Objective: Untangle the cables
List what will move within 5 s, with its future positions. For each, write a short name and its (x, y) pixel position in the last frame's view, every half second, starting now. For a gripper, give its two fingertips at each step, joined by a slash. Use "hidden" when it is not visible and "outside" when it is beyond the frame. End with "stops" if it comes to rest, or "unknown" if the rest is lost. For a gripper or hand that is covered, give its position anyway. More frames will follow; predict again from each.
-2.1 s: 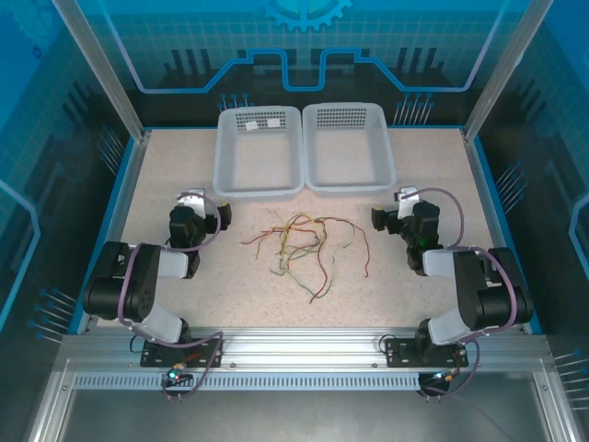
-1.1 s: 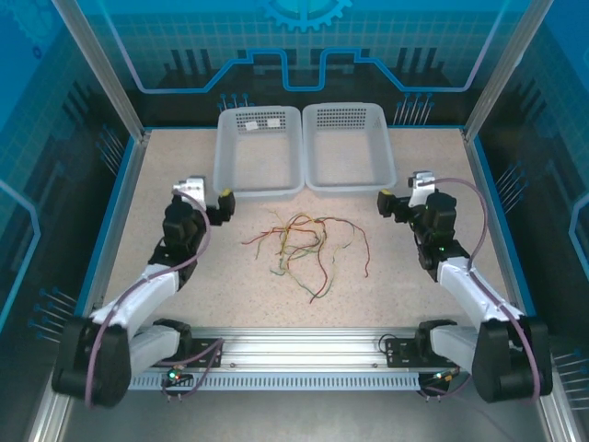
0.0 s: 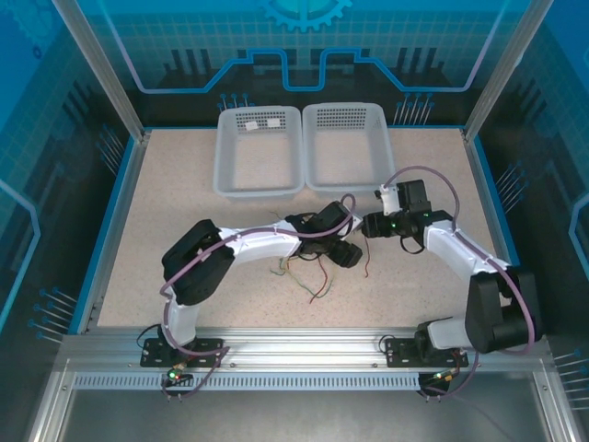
red cable: (339, 236) (340, 213) (341, 190) (331, 179) (329, 177) (327, 182) (329, 197) (334, 212) (340, 203) (375, 193) (415, 185)
yellow cable: (302, 235) (309, 230) (316, 226) (305, 215) (302, 211) (298, 214) (295, 223) (294, 230) (280, 199) (232, 181) (178, 176)
green cable: (322, 242) (318, 239) (313, 236) (304, 227) (300, 222) (294, 226) (287, 237) (283, 248) (279, 221) (245, 207) (203, 204)
red cable: (287, 241) (291, 251) (294, 262) stops
yellow cable: (291, 249) (294, 257) (296, 266) stops
robot's left gripper: (337, 244)/(354, 256) (344, 244)/(345, 245) (341, 211)/(342, 212) (331, 195)/(332, 196) (330, 199)/(331, 200) (326, 204)/(327, 205) (320, 222)/(321, 223) (317, 237)/(317, 239) (298, 217)/(299, 218) (251, 180)/(253, 181) (194, 175)/(195, 175)
robot's right gripper: (364, 225)/(381, 222) (371, 218)/(390, 215) (375, 206)/(396, 202) (333, 229)/(346, 211) (324, 229)/(328, 221) (321, 236)/(334, 211) (341, 214)/(366, 185) (331, 207)/(342, 187) (338, 193)/(339, 193) (373, 175)/(374, 175) (424, 165)/(425, 165)

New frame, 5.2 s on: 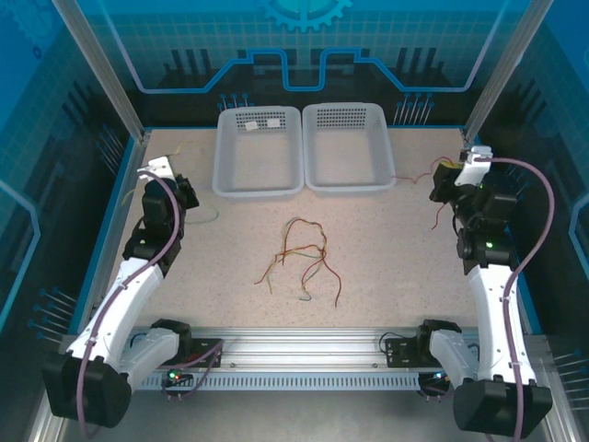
red cable: (432, 182) (419, 182) (407, 182) (406, 182) (402, 182) (400, 181) (394, 170) (378, 145) (356, 125) (341, 145) (343, 156)
yellow cable: (156, 174) (217, 139) (249, 128) (259, 141) (264, 145) (263, 145) (255, 149) (249, 153) stops
green cable: (187, 203) (219, 155) (250, 140) (261, 152) (265, 155) (265, 152) (263, 153) stops
robot's left gripper: (174, 177)/(175, 177) (197, 147)/(198, 147) (232, 130)/(233, 130) (247, 136)/(248, 135) (246, 145)/(251, 144) (238, 158)/(250, 155) (223, 139)/(238, 134) (260, 190)/(277, 193) (258, 206)/(276, 210) (255, 209)/(274, 213) (252, 209)/(277, 213)
robot's right gripper: (441, 164)/(442, 164) (436, 162)/(437, 163) (418, 163)/(419, 163) (416, 163)/(417, 163) (409, 164)/(410, 164) (408, 163)/(409, 162) (407, 150)/(407, 150) (393, 120)/(393, 120) (355, 108)/(356, 108) (346, 132)/(355, 133) (356, 123)/(379, 123)

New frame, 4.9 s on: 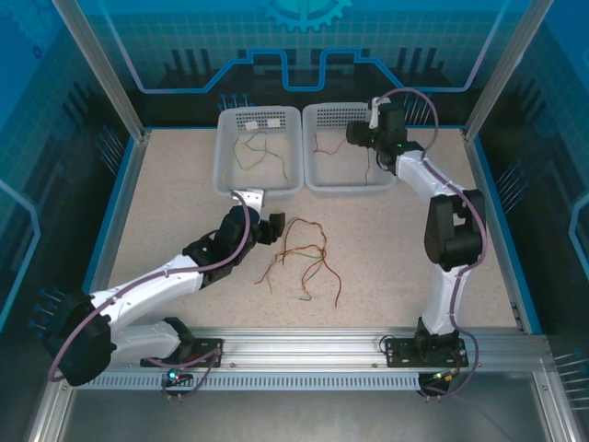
red cable: (313, 252) (313, 252) (313, 252) (313, 252) (313, 252) (312, 250) (311, 244) (311, 233) (312, 215) (312, 198) (313, 193)
yellow cable: (306, 245) (306, 245) (306, 245) (306, 245) (306, 245) (304, 242) (304, 236) (304, 226) (305, 212) (305, 199) (308, 194)
green cable: (305, 247) (305, 247) (305, 247) (305, 247) (305, 247) (303, 244) (303, 238) (303, 228) (304, 215) (304, 203) (307, 199)
red cable: (294, 262) (294, 262) (294, 262) (294, 262) (294, 262) (294, 258) (294, 253) (296, 247) (301, 241) (307, 235) (309, 231)
yellow cable: (296, 266) (296, 266) (296, 266) (296, 266) (296, 266) (296, 263) (296, 258) (298, 252) (303, 247) (308, 242) (310, 238)
green cable: (297, 270) (297, 270) (297, 270) (297, 270) (297, 270) (297, 267) (296, 262) (298, 256) (303, 250) (307, 244) (309, 240)
robot's left gripper: (252, 209)/(278, 213) (254, 210)/(279, 214) (267, 224)/(290, 231) (265, 244)/(287, 249) (276, 231)/(290, 234) (282, 233)/(282, 233) (283, 213)/(283, 213) (287, 207)/(287, 207) (288, 196)/(288, 196) (289, 180)/(289, 180) (295, 171)/(295, 171)
robot's right gripper: (352, 129)/(373, 129) (362, 138)/(384, 138) (335, 218)/(350, 213) (330, 241)/(342, 239) (323, 231)/(335, 229) (325, 227)/(337, 225) (325, 225)/(338, 223) (333, 216)/(346, 212) (339, 216)/(354, 208) (341, 213)/(358, 203) (342, 201)/(358, 190)

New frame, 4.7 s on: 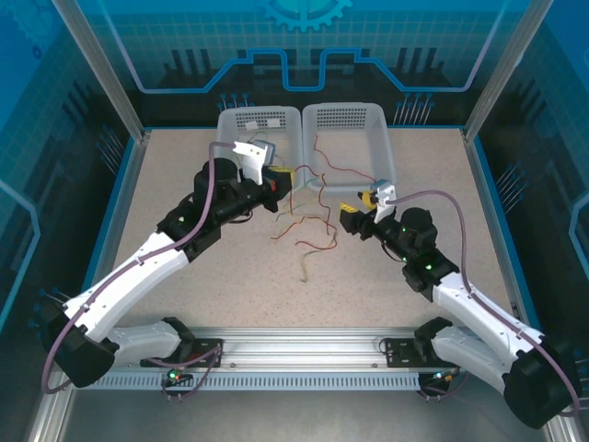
red cable: (312, 192) (314, 194) (316, 196) (316, 195) (312, 188) (318, 183) (335, 179) (330, 180) (323, 180) (326, 178) (306, 182)
yellow cable: (306, 193) (309, 194) (313, 195) (317, 194) (321, 192) (327, 185) (337, 180) (329, 181) (323, 182) (325, 181) (317, 186)
green cable: (305, 198) (308, 199) (311, 200) (313, 200) (315, 198) (323, 192) (335, 187) (329, 188) (323, 188) (325, 188) (317, 194)
robot's left gripper: (293, 173)/(293, 173) (296, 172)/(297, 172) (298, 176)/(299, 176) (301, 182)/(301, 182) (292, 180)/(292, 180) (263, 170)/(263, 171) (230, 173)/(238, 174) (292, 185)/(314, 202) (308, 187)/(327, 204) (311, 195)/(312, 196) (287, 192)/(287, 192)
robot's right gripper: (342, 204)/(359, 194) (329, 201)/(340, 193) (308, 189)/(317, 187) (303, 184)/(311, 185) (307, 191)/(308, 191) (322, 192)/(322, 192) (342, 189)/(342, 188) (324, 193)/(324, 192) stops

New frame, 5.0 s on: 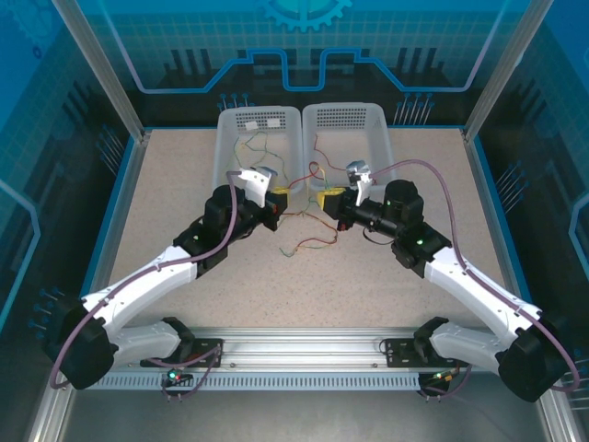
red cable: (306, 182) (310, 191) (350, 185) (346, 187) (303, 205) (311, 201) (314, 200) (309, 204) (303, 211) (300, 212) (302, 206)
yellow cable: (317, 186) (329, 192) (352, 187) (343, 188) (303, 201) (310, 198) (312, 197) (306, 200) (300, 209) (296, 209) (295, 200)
green cable: (317, 194) (329, 202) (353, 196) (346, 196) (307, 209) (314, 208) (318, 208) (315, 212) (312, 220) (309, 221) (305, 214)
robot's left gripper: (287, 192)/(287, 192) (259, 191)/(259, 191) (231, 195)/(232, 195) (231, 194)/(240, 195) (294, 201)/(312, 215) (300, 200)/(310, 208) (259, 192)/(276, 202) (268, 197)/(285, 216) (282, 197)/(297, 217) (288, 194)/(296, 207) (288, 199)/(289, 200)
robot's right gripper: (320, 195)/(320, 194) (338, 191)/(338, 190) (359, 191)/(359, 191) (363, 190)/(363, 190) (312, 209)/(312, 209) (309, 207)/(309, 207) (329, 206)/(329, 206) (330, 210)/(330, 209) (325, 214)/(325, 214) (320, 217)/(320, 216) (325, 201)/(325, 200)

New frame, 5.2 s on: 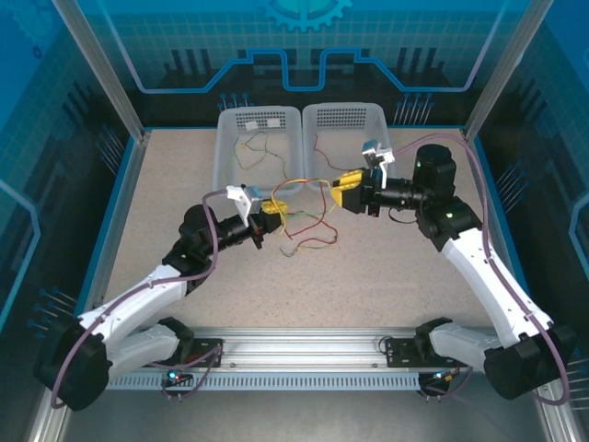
red cable: (303, 203) (296, 214) (294, 214) (291, 216) (272, 200) (259, 192) (249, 190) (260, 177) (313, 159) (355, 145) (360, 131)
yellow cable: (295, 195) (292, 205) (291, 205) (291, 203) (305, 192) (331, 179) (364, 174) (410, 185) (417, 186) (439, 185) (451, 190)
green cable: (304, 210) (295, 213) (293, 213) (291, 213) (302, 201) (331, 188) (370, 175) (418, 182) (426, 189) (448, 180) (459, 181)
robot's left gripper: (286, 206)/(287, 207) (281, 212)/(281, 213) (281, 212)/(281, 213) (281, 208)/(281, 208) (249, 191)/(250, 191) (218, 190)/(219, 190) (195, 189)/(195, 189) (179, 190)/(179, 190) (262, 150)/(262, 150) (319, 116)/(319, 116) (341, 92)/(342, 92)
robot's right gripper: (332, 191)/(334, 184) (344, 196)/(359, 182) (292, 214)/(299, 208) (285, 203)/(285, 203) (313, 195)/(313, 195) (367, 182)/(367, 182) (401, 175)/(401, 175) (421, 174)/(421, 174) (428, 171)/(428, 171) (448, 187)/(448, 187) (457, 195)/(457, 195)

